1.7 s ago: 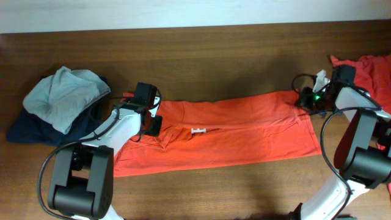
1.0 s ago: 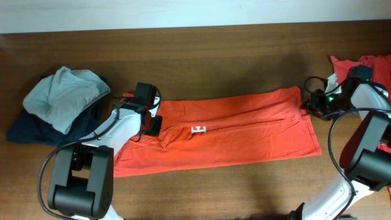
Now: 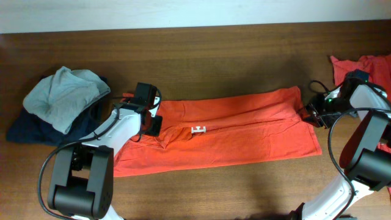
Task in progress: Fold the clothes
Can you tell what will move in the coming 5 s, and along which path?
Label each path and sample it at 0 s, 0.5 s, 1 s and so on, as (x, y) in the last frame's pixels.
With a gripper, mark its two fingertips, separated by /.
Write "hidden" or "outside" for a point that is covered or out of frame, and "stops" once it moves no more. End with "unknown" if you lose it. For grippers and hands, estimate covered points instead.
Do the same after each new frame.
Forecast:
orange-red T-shirt: (218, 131) (218, 131) (218, 131) (218, 131) (218, 131) (216, 132) (214, 133) (214, 133) (225, 131) (228, 131) (222, 131)
robot's left gripper: (144, 126)/(154, 128) (144, 126)/(154, 128) (144, 126)/(154, 128) (144, 126)/(154, 128) (144, 127)/(154, 129) (135, 108)/(155, 112) (129, 92)/(152, 96) (129, 92)/(152, 96) (125, 94)/(148, 97) (98, 95)/(124, 95) (98, 95)/(124, 95)
robot's right gripper: (298, 112)/(303, 120) (296, 116)/(299, 120) (307, 106)/(307, 106) (305, 101)/(306, 102) (310, 105)/(322, 113) (296, 115)/(312, 121) (293, 113)/(296, 115) (291, 113)/(301, 117) (299, 119)/(299, 119) (306, 94)/(306, 94) (250, 108)/(252, 108)

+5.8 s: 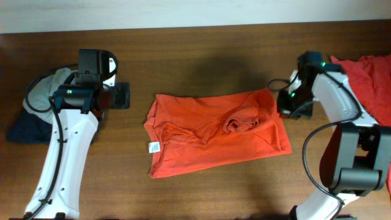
robot's left gripper: (98, 95)/(124, 95) (98, 95)/(124, 95) (98, 95)/(124, 95) (98, 95)/(124, 95) (98, 95)/(124, 95) (98, 95)/(124, 95) (118, 92)/(143, 94) (192, 92)/(210, 103) (214, 101)/(228, 112) (220, 101)/(226, 105) (208, 98)/(208, 98)
robot's right gripper: (280, 116)/(281, 116) (240, 134)/(240, 134) (263, 121)/(263, 121) (227, 96)/(227, 96) (251, 129)/(252, 129) (213, 151)/(213, 151) (243, 115)/(243, 115) (235, 103)/(237, 103) (276, 113)/(281, 116) (275, 116)/(278, 117) (277, 126)/(278, 126)

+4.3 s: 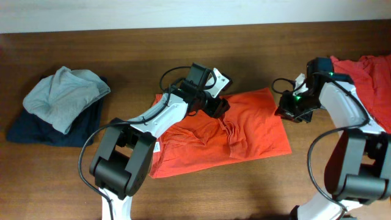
robot's left gripper: (217, 99)/(228, 108) (220, 105)/(220, 105) (189, 92)/(200, 97) (214, 131)/(223, 135) (212, 146)/(223, 150) (219, 150)/(229, 149) (221, 157)/(232, 153) (228, 153)/(228, 153) (228, 165)/(228, 165) (223, 164)/(225, 164) (172, 141)/(192, 136)
robot's right gripper: (275, 114)/(281, 116) (276, 123)/(278, 124) (273, 124)/(277, 126) (273, 129)/(279, 133) (272, 134)/(278, 137) (273, 131)/(280, 135) (273, 134)/(280, 138) (273, 135)/(280, 138) (272, 127)/(279, 131) stops

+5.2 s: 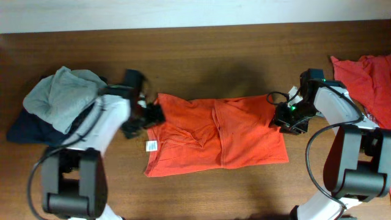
orange-red T-shirt: (214, 134) (214, 134) (214, 135) (201, 137) (191, 133) (198, 132) stops
robot's left gripper: (140, 133)/(164, 122) (141, 131)/(159, 126) (163, 136)/(174, 133) (149, 141)/(149, 141) (160, 116)/(161, 116) (212, 134)/(216, 135) (208, 124)/(221, 128) (182, 120)/(186, 121) (212, 114)/(212, 114) (199, 105)/(209, 107) (202, 113)/(208, 117)

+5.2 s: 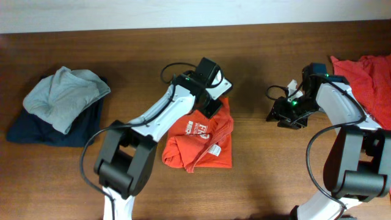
robot's left gripper: (213, 106)/(214, 107) (207, 74)/(218, 84) (146, 56)/(162, 62) (127, 56)/(145, 61) (123, 56)/(142, 61) (123, 56)/(143, 61) (122, 54)/(144, 59) stops
robot's right gripper: (267, 120)/(278, 124) (266, 122)/(277, 126) (217, 139)/(229, 140) (178, 159)/(200, 160) (191, 165)/(198, 166) (209, 169)/(210, 169) (201, 160)/(215, 160) (193, 161)/(199, 162) (224, 154)/(225, 154) (223, 151)/(237, 150) (196, 162)/(212, 158)

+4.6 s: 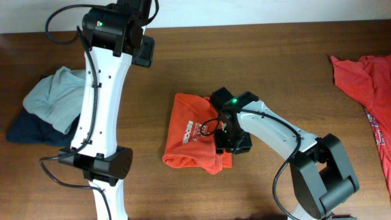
robot's left gripper: (119, 53)/(144, 59) (119, 53)/(144, 59) (119, 53)/(144, 59) (118, 51)/(146, 57) (119, 52)/(147, 58) (119, 49)/(148, 55) (119, 51)/(148, 58) (118, 52)/(148, 58) (107, 55)/(140, 61) (129, 73)/(153, 76) (168, 106)/(186, 109)
robot's right gripper: (220, 154)/(235, 153) (195, 165)/(211, 161) (197, 171)/(214, 164) (197, 173)/(211, 158) (210, 158)/(212, 155) (224, 143)/(224, 142) (224, 135)/(226, 131) (233, 146)/(240, 138) (243, 143)/(258, 136) (229, 113)/(240, 114) (224, 113)/(237, 114)

